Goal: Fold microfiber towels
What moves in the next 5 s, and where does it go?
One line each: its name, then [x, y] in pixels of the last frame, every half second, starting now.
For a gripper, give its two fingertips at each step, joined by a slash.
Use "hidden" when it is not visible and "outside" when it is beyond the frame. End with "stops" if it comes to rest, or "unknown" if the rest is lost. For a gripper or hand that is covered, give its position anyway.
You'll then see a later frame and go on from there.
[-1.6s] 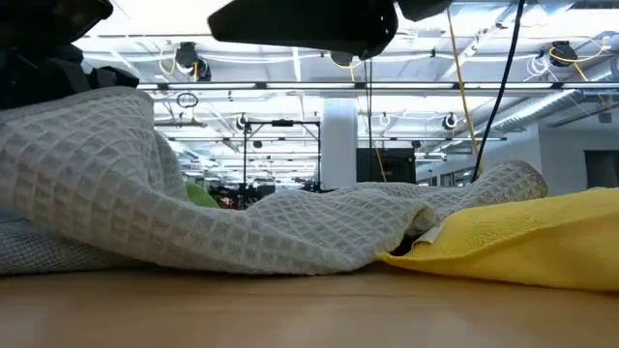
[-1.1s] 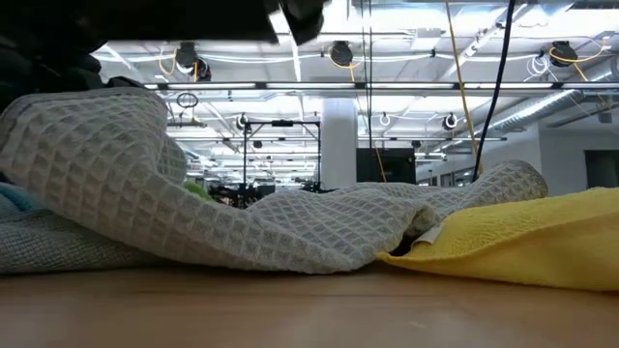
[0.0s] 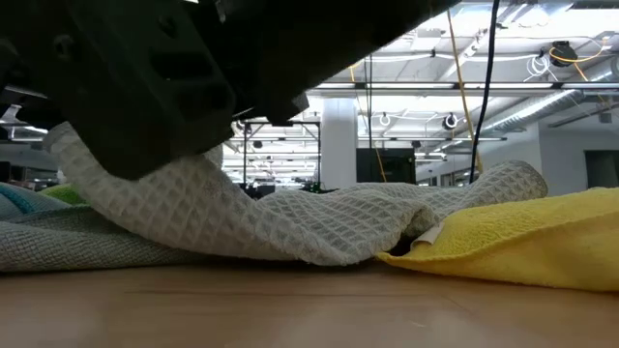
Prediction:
light gray waffle-weave towel: [280, 203] [302, 150] [324, 97] [339, 87] [285, 102] [277, 93] [286, 102] [290, 129] [293, 160] [295, 190] [295, 184]
yellow microfiber towel: [527, 242] [526, 229] [524, 217] [524, 240] stops
robot's left gripper: [181, 175]/[181, 175] [182, 134]/[181, 134] [222, 39]/[222, 39] [240, 5]/[240, 5] outside outside outside [185, 62]/[184, 61] [232, 140]/[232, 140] [234, 166]/[234, 166] [229, 152]/[228, 152]
robot's right gripper: [123, 144]/[159, 132] [133, 40]/[135, 40] outside outside outside outside outside [386, 36]/[386, 37] [359, 129]/[359, 129] [370, 145]/[370, 146] [378, 140]/[378, 140]

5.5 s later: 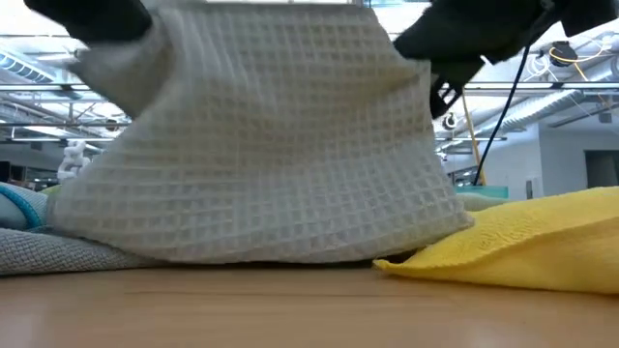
light gray waffle-weave towel: [266, 145] [282, 111] [293, 139] [299, 197] [297, 204] [295, 208] [293, 209] stops
robot's left gripper: [128, 24]/[126, 23] outside [204, 75]/[202, 74] [246, 161]/[245, 161] [259, 184]/[259, 186] [273, 124]/[274, 119] [252, 194]/[252, 202] [259, 144]/[259, 147] [270, 70]/[262, 59] [341, 150]/[333, 167] [396, 194]/[405, 234]
robot's right gripper: [393, 66]/[393, 67] outside [413, 67]/[412, 68] [386, 157]/[386, 157] [385, 169]/[390, 173] [385, 147]/[389, 152] [352, 203]/[352, 202] [344, 162]/[344, 162] [372, 152]/[370, 153] [404, 186]/[400, 184] [434, 170]/[427, 167]

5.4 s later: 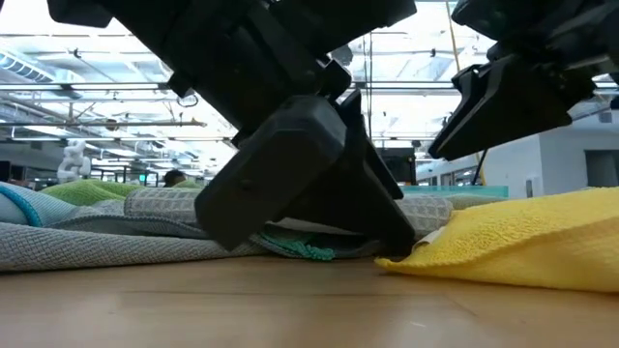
robot's left gripper: [396, 196]/[404, 230] [387, 203]/[399, 234] [363, 184]/[380, 220] [399, 121]/[444, 140] [405, 150]/[441, 168] [390, 161]/[432, 190] [388, 185]/[425, 214] [396, 192]/[420, 209] [411, 198]/[412, 199] [417, 174]/[458, 187] [429, 202]/[443, 210]
robot's right gripper: [440, 158]/[433, 156] [410, 158]/[404, 151] [443, 184]/[429, 177] [483, 200]/[465, 193] [513, 147]/[495, 145] [522, 150]/[505, 149] [528, 154]/[511, 153] [521, 157]/[504, 156] [495, 118]/[482, 117] [521, 137]/[504, 138] [519, 131]/[502, 134]

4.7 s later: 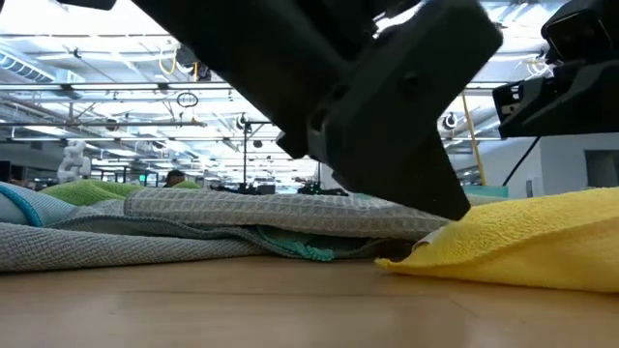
light gray waffle-weave towel: [290, 211] [292, 215] [293, 213] [293, 213] [293, 213] [293, 208] [295, 200] [304, 178] [302, 175] [299, 177] [295, 187]
robot's left gripper: [416, 187]/[454, 206] [438, 206]/[439, 207] [440, 196]/[441, 196] [438, 195]/[440, 196] [425, 210]/[454, 234] [435, 208]/[438, 210] [433, 191]/[434, 191] [405, 122]/[406, 122] [403, 110]/[404, 110] [403, 111]/[407, 110] [392, 71]/[424, 67]
robot's right gripper: [519, 130]/[502, 132] [521, 137]/[504, 139] [511, 130]/[496, 134] [503, 148]/[478, 153] [513, 158]/[479, 163] [516, 166]/[482, 170] [505, 135]/[473, 144] [476, 118]/[433, 127] [423, 188]/[376, 159] [383, 179]/[381, 178] [379, 180]/[378, 179]

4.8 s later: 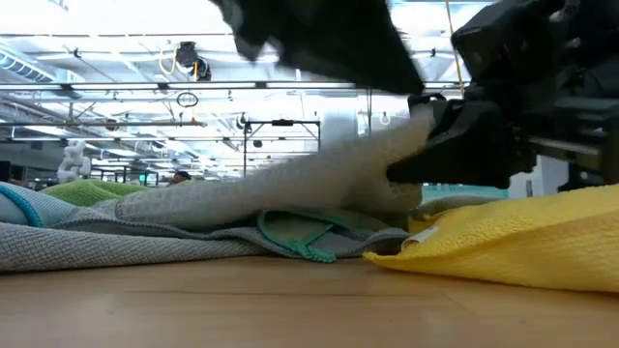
light gray waffle-weave towel: [296, 186] [292, 190] [292, 193] [292, 193] [293, 193] [294, 192] [295, 193] [303, 181] [302, 168] [296, 156] [290, 145]
robot's left gripper: [406, 81]/[417, 80] [409, 112]/[464, 111] [406, 127]/[460, 130] [391, 135]/[440, 144] [384, 128]/[433, 139] [409, 140]/[413, 141] [400, 131]/[402, 131] [403, 108]/[405, 108] [397, 82]/[400, 82] [377, 49]/[379, 49] [346, 18]/[348, 18]
robot's right gripper: [381, 179]/[379, 178] [375, 182]/[374, 181] [374, 185]/[373, 184] [377, 187]/[375, 187] [381, 190]/[379, 190] [385, 190]/[380, 189] [455, 189]/[417, 179] [471, 180]/[424, 162] [461, 153]/[408, 134] [466, 140]/[406, 121] [435, 163]/[369, 123]

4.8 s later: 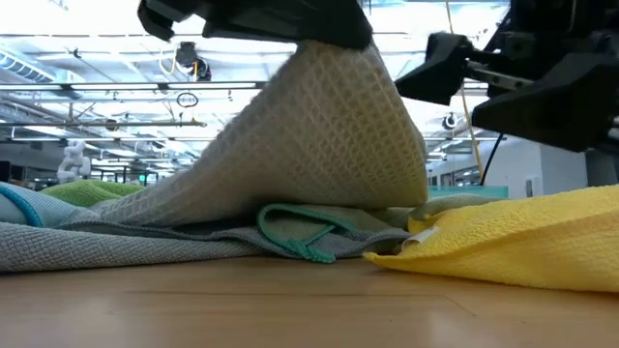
light gray waffle-weave towel: [292, 150] [287, 140] [285, 140] [285, 148] [282, 147] [292, 182] [285, 176] [285, 181] [285, 186] [285, 188] [285, 191]
robot's left gripper: [360, 30]/[362, 30] [340, 14]/[342, 14] [335, 13]/[339, 12] [317, 23]/[319, 22] [304, 40]/[308, 39] [315, 72]/[317, 72] [283, 70]/[286, 69] [276, 79]/[277, 79] [274, 88]/[277, 88] [279, 104]/[280, 104] [279, 101]/[282, 101]
robot's right gripper: [459, 122]/[391, 97] [429, 167]/[366, 120] [408, 202]/[360, 156] [405, 191]/[402, 189] [416, 126]/[408, 124] [501, 180]/[438, 156] [470, 212]/[427, 178] [488, 212]/[441, 184] [478, 217]/[426, 181] [490, 201]/[437, 162] [490, 208]/[430, 165]

